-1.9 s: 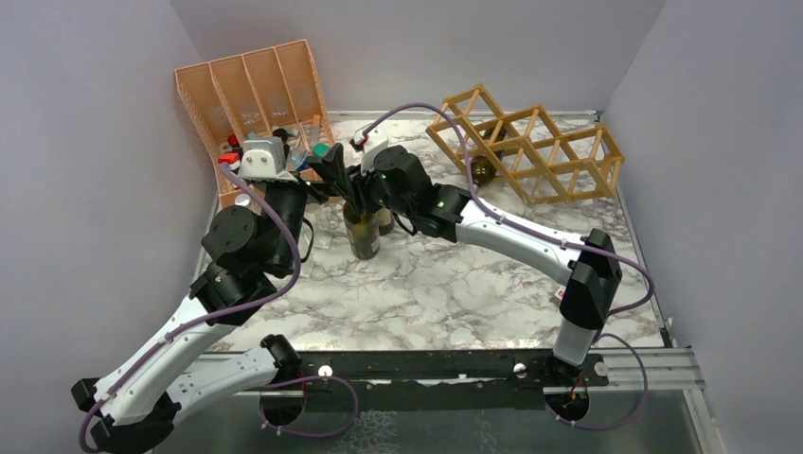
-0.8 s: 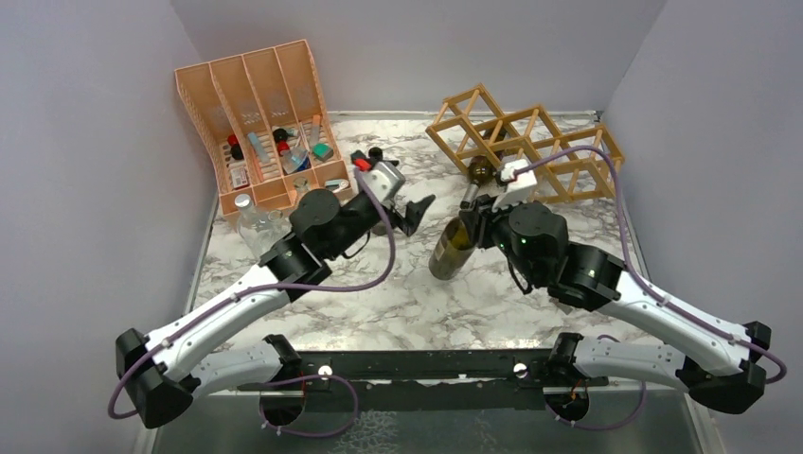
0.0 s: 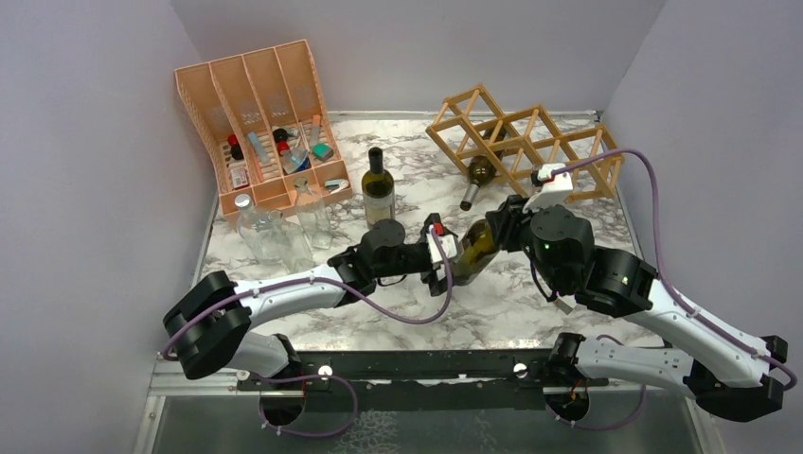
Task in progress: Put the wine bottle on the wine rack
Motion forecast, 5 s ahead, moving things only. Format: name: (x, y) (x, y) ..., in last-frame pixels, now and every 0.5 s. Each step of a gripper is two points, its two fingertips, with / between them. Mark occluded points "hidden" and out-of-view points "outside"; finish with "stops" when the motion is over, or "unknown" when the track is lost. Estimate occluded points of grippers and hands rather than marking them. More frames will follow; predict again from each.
wine bottle with brown label: (474, 248) (467, 242) (462, 238) (457, 236) (459, 229) (466, 220) (474, 212) (483, 204) (495, 194) (510, 184) (507, 202)
robot's left gripper: (459, 238)/(469, 277) (460, 227)/(475, 265) (459, 227)/(472, 258) (456, 216)/(464, 249) (466, 202)/(464, 228) (477, 200)/(468, 221) (478, 202)/(466, 220) (479, 191)/(468, 216) (467, 175)/(471, 212) (422, 153)/(456, 188) (388, 146)/(430, 174)
robot's right gripper: (490, 212)/(502, 210) (481, 207)/(493, 206) (484, 207)/(495, 206) (492, 220)/(517, 216) (490, 250)/(516, 240) (486, 276)/(510, 265) (479, 282)/(494, 275) (485, 272)/(496, 268) (515, 245)/(528, 244) (504, 244)/(517, 245) (494, 253)/(506, 255)

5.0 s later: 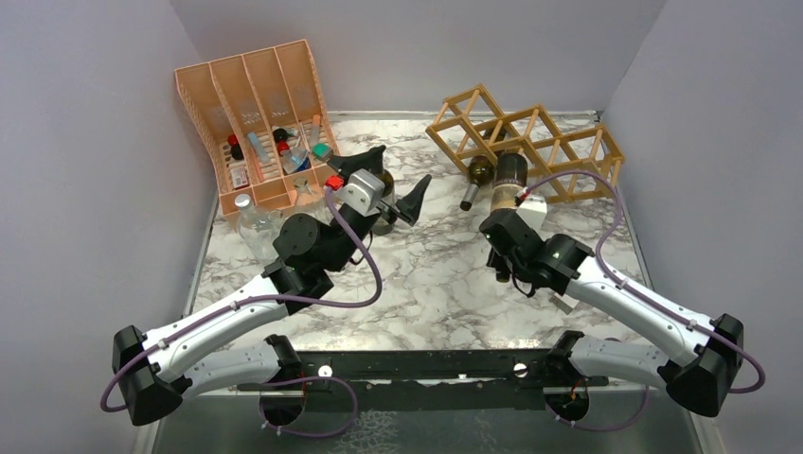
wine bottle with brown label: (507, 202) (507, 209) (507, 199) (509, 186) (511, 172) (514, 162) (518, 154) stops
robot's left gripper: (387, 146)/(430, 174) (384, 150)/(427, 176) (383, 151)/(426, 175) (384, 154)/(426, 179) (386, 154)/(427, 181) (397, 154)/(436, 186) (396, 154)/(436, 185) (396, 154)/(435, 185) (395, 155)/(434, 184) (371, 145)/(417, 165) (331, 146)/(380, 158)
robot's right gripper: (494, 253)/(506, 255) (488, 256)/(499, 260) (486, 244)/(496, 249) (481, 230)/(491, 235) (487, 217)/(496, 222) (493, 201)/(502, 206) (494, 188)/(504, 193) (487, 175)/(508, 185) (493, 163)/(516, 174) (487, 169)/(510, 174) (424, 179)/(445, 174)

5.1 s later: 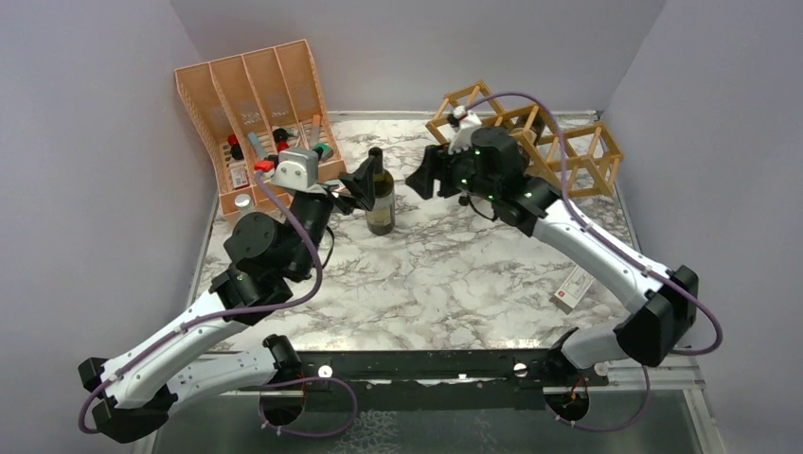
wine bottle with white label: (379, 197) (379, 197) (379, 197) (387, 199) (430, 209) (455, 216) (463, 226) (466, 231) (466, 232) (458, 222) (454, 214)
robot's left gripper: (324, 147)/(373, 157) (299, 154)/(349, 158) (309, 154)/(358, 158) (310, 154)/(360, 157) (355, 156)/(400, 174) (428, 197)/(452, 233) (453, 219)/(465, 259) (459, 219)/(470, 257) (461, 221)/(470, 254) (455, 204)/(461, 236) (465, 186)/(462, 208)
robot's right gripper: (407, 181)/(428, 174) (356, 168)/(380, 158) (365, 159)/(379, 154) (369, 163)/(379, 159) (422, 177)/(433, 173) (477, 184)/(490, 182) (475, 195)/(486, 192) (473, 203)/(483, 198) (473, 207)/(483, 203) (474, 221)/(501, 209) (482, 244)/(508, 231)

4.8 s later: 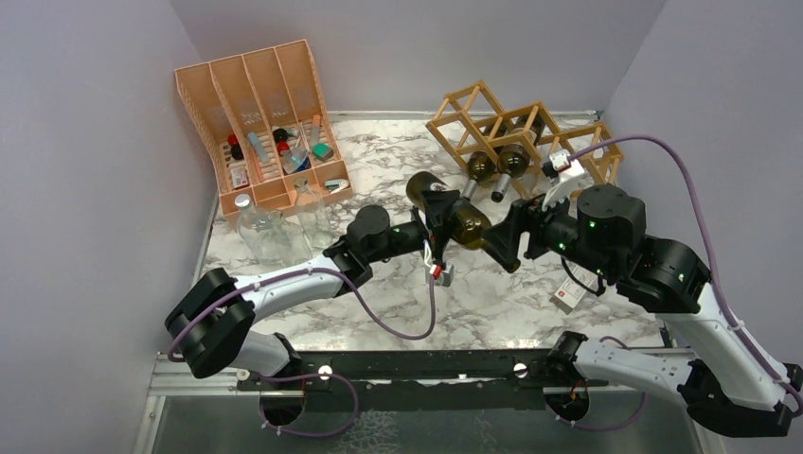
wine bottle with white label: (454, 216) (453, 211) (451, 207) (459, 200) (497, 185) (502, 184) (472, 183) (445, 179) (442, 168) (439, 157) (451, 142)
robot's left gripper: (461, 194)/(460, 220) (469, 189)/(460, 206) (470, 193)/(459, 208) (468, 191)/(456, 209) (458, 166)/(457, 195) (398, 142)/(434, 170) (361, 138)/(406, 153) (350, 140)/(396, 153) (344, 138)/(391, 152) stops
robot's right gripper: (484, 231)/(510, 219) (476, 257)/(501, 244) (468, 264)/(487, 256) (469, 263)/(480, 259) (506, 249)/(518, 249) (505, 246)/(518, 248) (441, 236)/(452, 239) (417, 219)/(427, 225) (417, 211)/(426, 217) (414, 200)/(423, 205) (417, 182)/(426, 188)

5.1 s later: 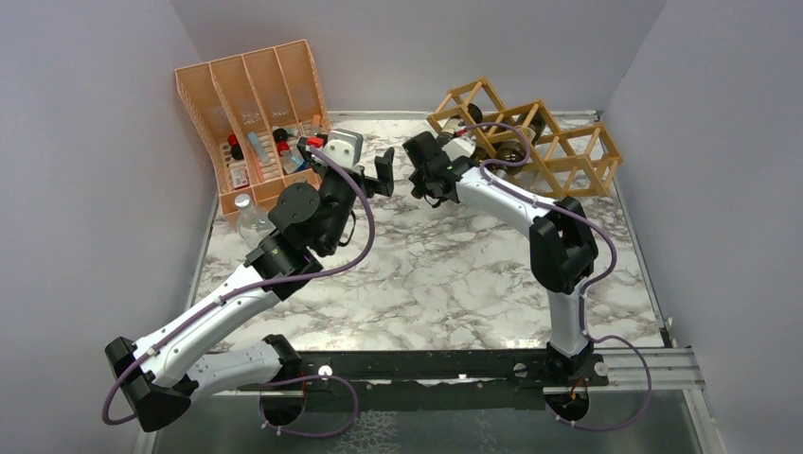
wine bottle with white label: (454, 139) (463, 125) (466, 121) (468, 118) stops
clear glass bottle: hidden hidden hidden hidden hidden hidden hidden hidden (314, 218) (317, 219) (344, 220)
robot's left gripper: (345, 135)/(392, 148) (347, 136)/(394, 149) (350, 137)/(396, 151) (351, 136)/(397, 151) (351, 137)/(398, 151) (350, 137)/(397, 151) (335, 138)/(383, 151) (293, 138)/(345, 146) (281, 139)/(333, 146) stops
robot's right gripper: (419, 178)/(427, 184) (427, 159)/(434, 165) (428, 147)/(440, 158) (432, 140)/(445, 152) (437, 132)/(454, 145) (441, 137)/(464, 154) (426, 146)/(452, 153) (330, 217)/(350, 201) (291, 207)/(308, 187) (291, 192)/(298, 183) (332, 197)/(340, 189)

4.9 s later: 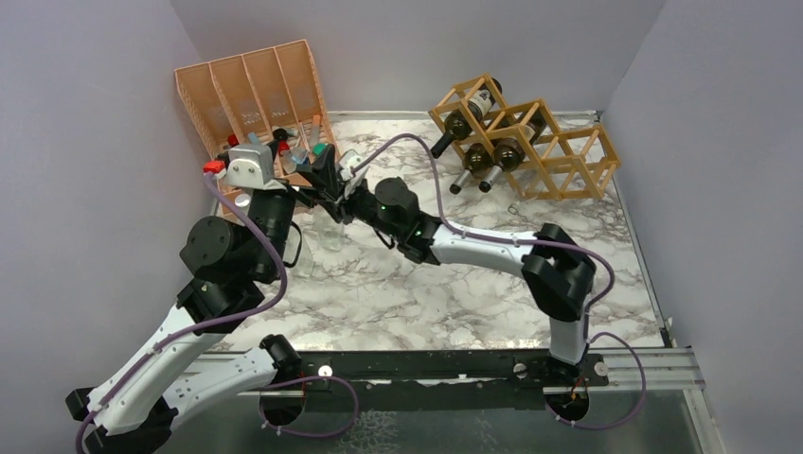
clear glass bottle: (330, 222) (403, 211) (468, 212) (466, 213) (462, 215) (458, 224) (449, 223) (448, 210) (447, 209) (453, 206) (490, 205)
robot's left gripper: (280, 139)/(333, 144) (334, 150)/(381, 164) (424, 182)/(449, 220) (454, 207)/(470, 243) (457, 206)/(467, 230) (452, 210)/(456, 235) (455, 214)/(453, 235) (463, 205)/(456, 222) (462, 208)/(453, 224) (461, 205)/(452, 222) (453, 197)/(449, 229)
robot's right gripper: (315, 196)/(323, 188) (401, 176)/(412, 170) (481, 172)/(494, 172) (482, 170)/(495, 170) (475, 181)/(487, 180) (477, 195)/(503, 192) (461, 238)/(488, 227) (455, 251)/(480, 241) (450, 256)/(478, 246) (455, 251)/(476, 244) (485, 242)/(509, 241)

